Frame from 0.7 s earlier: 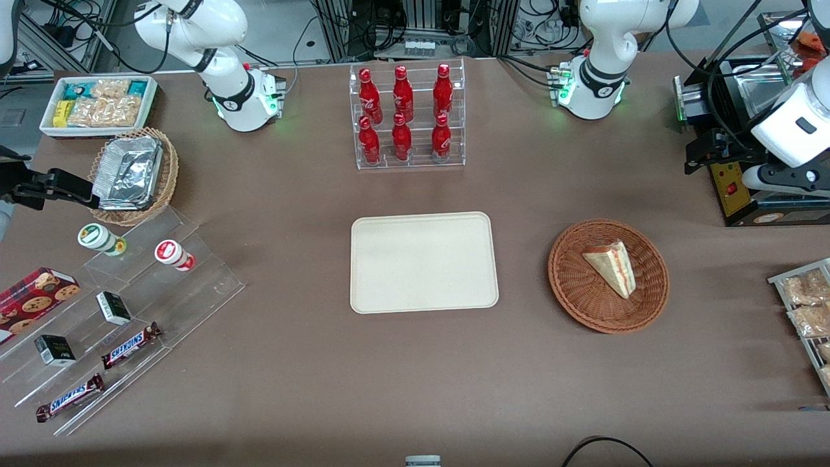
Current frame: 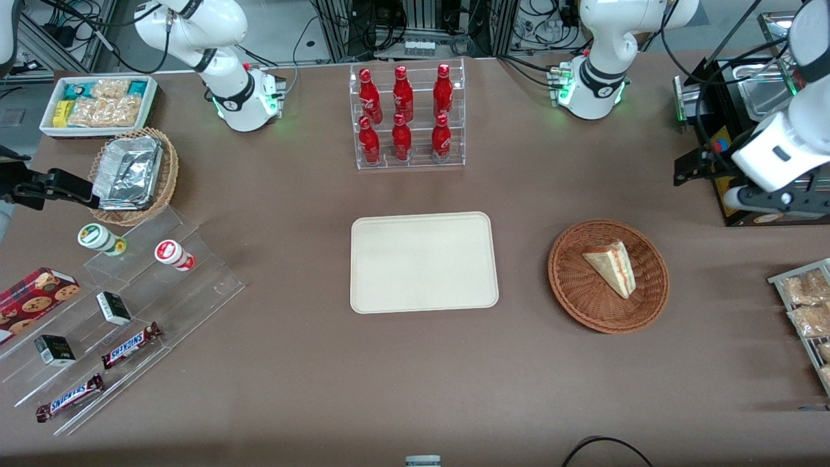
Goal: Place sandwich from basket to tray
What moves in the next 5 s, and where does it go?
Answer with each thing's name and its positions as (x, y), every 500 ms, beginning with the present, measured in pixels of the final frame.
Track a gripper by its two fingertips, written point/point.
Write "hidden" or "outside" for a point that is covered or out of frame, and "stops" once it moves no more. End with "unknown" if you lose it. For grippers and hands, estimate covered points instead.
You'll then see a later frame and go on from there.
wrapped triangular sandwich: (612, 267) (612, 267) (612, 267) (612, 267) (612, 267) (612, 267) (612, 267) (612, 267) (607, 266) (566, 268) (526, 270)
gripper: (675, 183)/(726, 188) (647, 216)/(691, 220) (628, 235)/(668, 236) (614, 253)/(647, 239) (606, 260)/(632, 238) (603, 259)/(628, 238) (601, 266)/(625, 245) (598, 268)/(622, 248) (605, 257)/(614, 249) (615, 250)/(621, 246) (562, 249)/(569, 247)

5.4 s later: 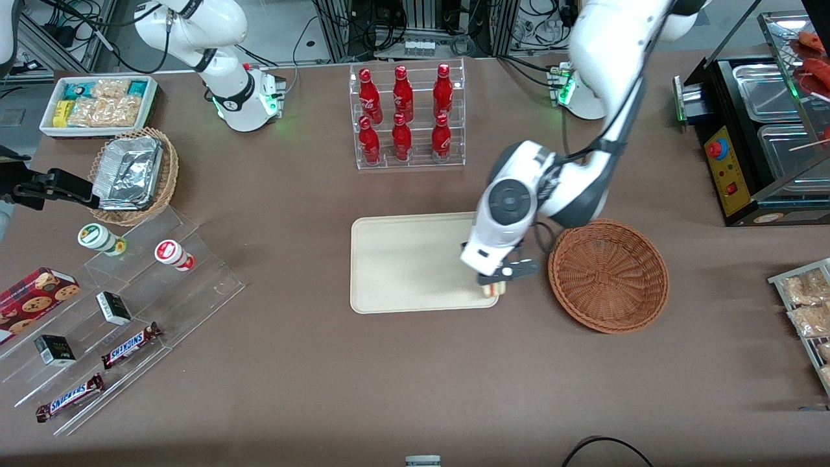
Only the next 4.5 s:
wrapped triangular sandwich: (490, 272) (450, 266) (428, 263) stops
gripper: (485, 253)/(492, 251) (436, 248)/(443, 246) (421, 249)/(427, 247) (420, 249)/(428, 246) (403, 252)/(435, 243) (409, 235)/(447, 226) (480, 246)/(522, 239) (572, 246)/(617, 241) (611, 224)/(658, 222) (660, 178)/(710, 181)

